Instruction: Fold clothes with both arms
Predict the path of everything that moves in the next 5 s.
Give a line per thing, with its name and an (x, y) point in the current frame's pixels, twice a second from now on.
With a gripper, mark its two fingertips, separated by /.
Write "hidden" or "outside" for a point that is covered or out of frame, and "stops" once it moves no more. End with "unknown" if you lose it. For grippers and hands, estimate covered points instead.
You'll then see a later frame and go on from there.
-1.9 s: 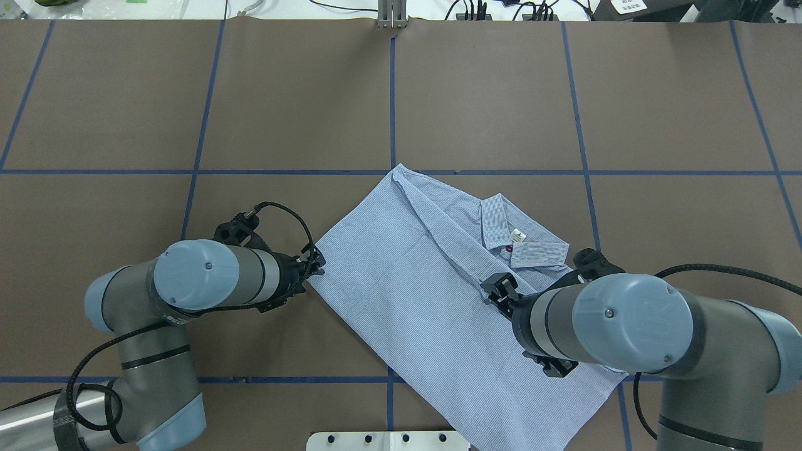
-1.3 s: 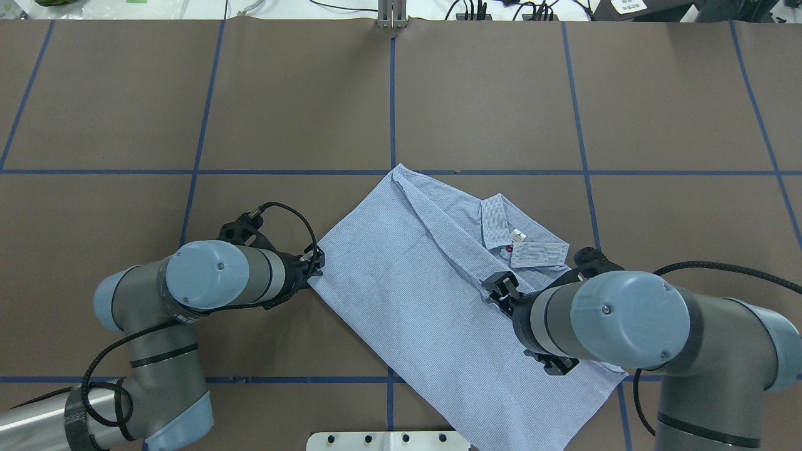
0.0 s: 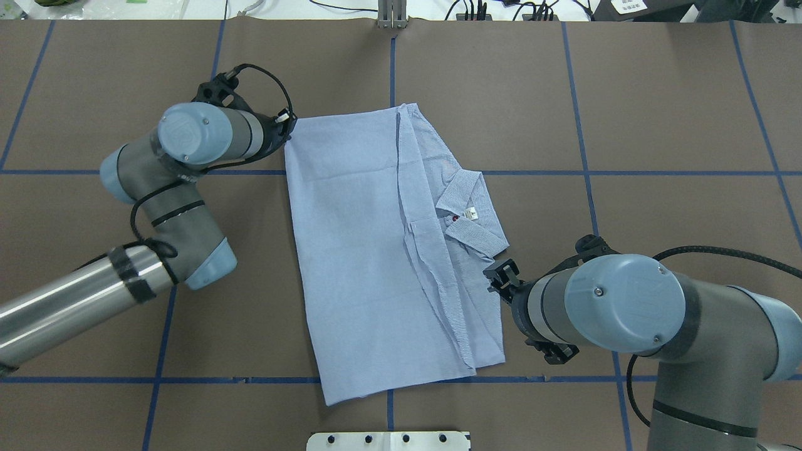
light blue striped shirt: (387, 251) (368, 220) (368, 220) (368, 220) (368, 220) (368, 220) (368, 220) (371, 222) stops
robot's left gripper: (286, 138)/(286, 137) (289, 93)/(289, 92) (240, 98)/(256, 84) (215, 107)/(231, 93) stops
robot's right gripper: (494, 289)/(529, 337) (469, 268)/(501, 315) (431, 278)/(474, 310) (404, 323)/(454, 323) (409, 338)/(457, 325) (413, 337)/(459, 322) (421, 326)/(466, 310) (456, 305)/(501, 288) (478, 298)/(526, 283) (442, 257)/(489, 244) (406, 228)/(451, 217)

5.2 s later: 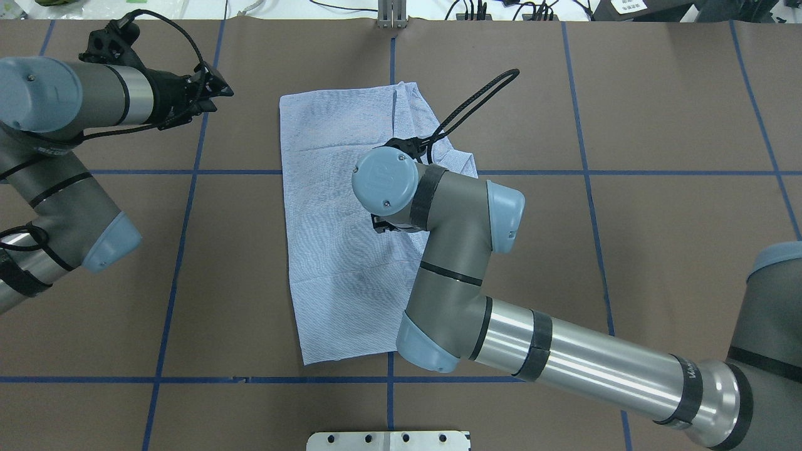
robot's left gripper: (214, 106)/(230, 91) (214, 106)/(230, 92) (212, 108)/(228, 93) (207, 115)/(223, 101) (206, 117)/(222, 103) (206, 117)/(222, 103) (208, 122)/(226, 106) (209, 127)/(231, 108) (206, 128)/(227, 108) (202, 129)/(224, 110) (195, 134)/(216, 115)
robot's right gripper: (402, 227)/(447, 216) (404, 234)/(448, 222) (421, 231)/(464, 219) (472, 215)/(517, 202) (474, 220)/(523, 213) (447, 246)/(492, 271) (443, 283)/(474, 323) (452, 306)/(477, 344) (453, 313)/(478, 350) (455, 306)/(479, 341) (455, 308)/(479, 342)

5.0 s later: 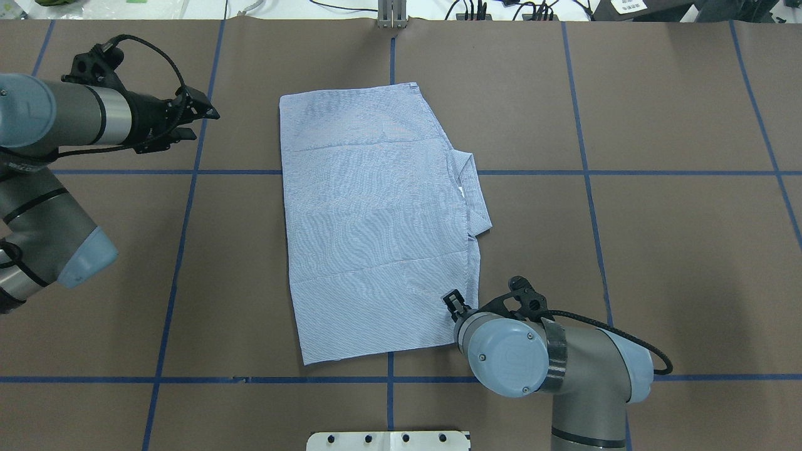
light blue striped shirt: (377, 224) (377, 224) (377, 224) (377, 224) (377, 226) (377, 228) (377, 228) (377, 228) (381, 242) (388, 268) (393, 282)
robot's left gripper: (195, 134)/(216, 115) (193, 134)/(214, 115) (189, 136)/(210, 117) (187, 141)/(210, 119) (219, 241)/(248, 209) (256, 332)/(283, 295) (289, 371)/(316, 338) (300, 367)/(317, 345) (307, 347)/(307, 347) (312, 358)/(312, 357) (307, 374)/(308, 374)
robot's right gripper: (455, 308)/(479, 342) (455, 310)/(476, 341) (460, 320)/(467, 330) (458, 321)/(458, 322) (457, 327)/(458, 327) (457, 330)/(457, 330) (456, 330)/(457, 331) (456, 330)/(456, 331) (455, 330)/(455, 331) (457, 366)/(458, 367) (477, 371)/(477, 372)

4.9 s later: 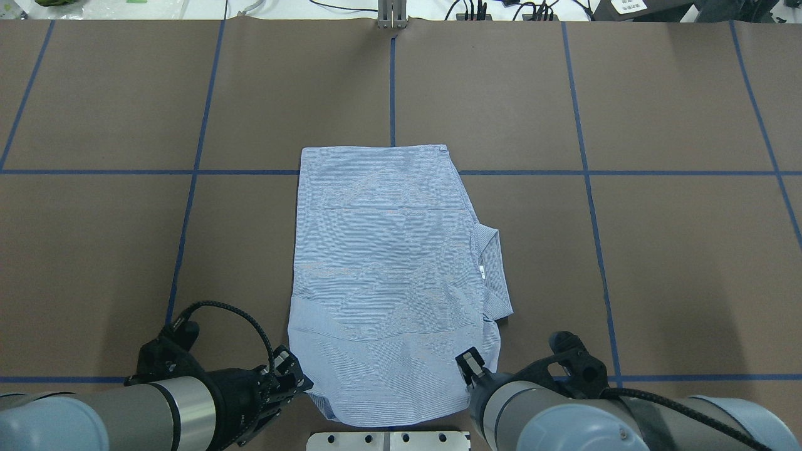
light blue striped shirt: (393, 287) (393, 267) (393, 232) (389, 225) (385, 217) (383, 208) (381, 201) stops
robot's left gripper: (309, 380)/(309, 379) (307, 300)/(307, 299) (304, 214)/(305, 214) (307, 169)/(308, 169) (315, 153)/(315, 152) (309, 145)/(309, 144) (304, 140)/(305, 139) (277, 117)/(293, 100) (194, 90)/(229, 78) (10, 61)/(54, 75) outside
robot's right gripper: (473, 386)/(474, 386) (484, 296)/(484, 297) (465, 212)/(466, 212) (451, 171)/(451, 172) (443, 154)/(443, 154) (441, 144)/(442, 144) (432, 120)/(443, 138) (438, 87)/(462, 123) (507, 79)/(543, 106) (658, 82)/(705, 87) outside

